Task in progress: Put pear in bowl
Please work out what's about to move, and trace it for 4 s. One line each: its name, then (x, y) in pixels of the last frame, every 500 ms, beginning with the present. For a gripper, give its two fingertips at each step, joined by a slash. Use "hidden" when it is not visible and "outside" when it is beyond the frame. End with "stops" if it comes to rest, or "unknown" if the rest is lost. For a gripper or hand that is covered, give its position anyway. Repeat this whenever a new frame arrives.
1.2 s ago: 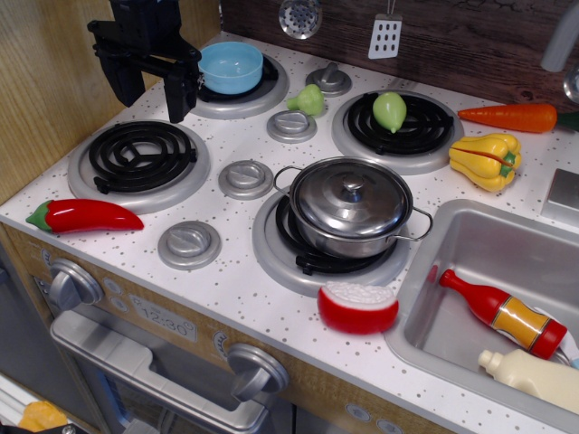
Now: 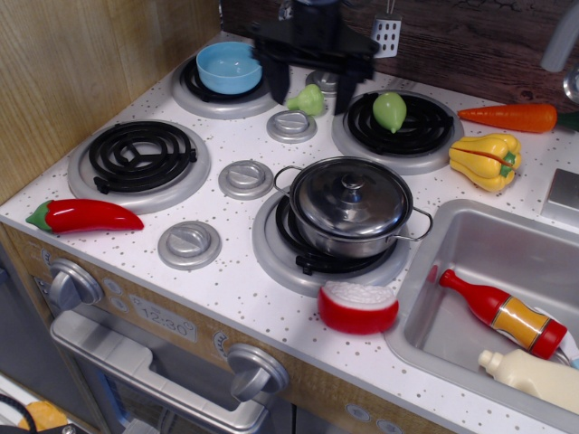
green pear: (389, 111) (389, 111) (389, 111) (386, 109) (383, 107) (370, 103) (319, 89) (254, 60) (212, 49)
black gripper: (280, 102)/(340, 114) (310, 106)/(370, 118) (340, 110)/(400, 121) (351, 114)/(408, 126) (353, 115)/(404, 127) (345, 113)/(390, 123) (295, 97)/(337, 112) (234, 66)/(270, 83) (196, 53)/(229, 71)

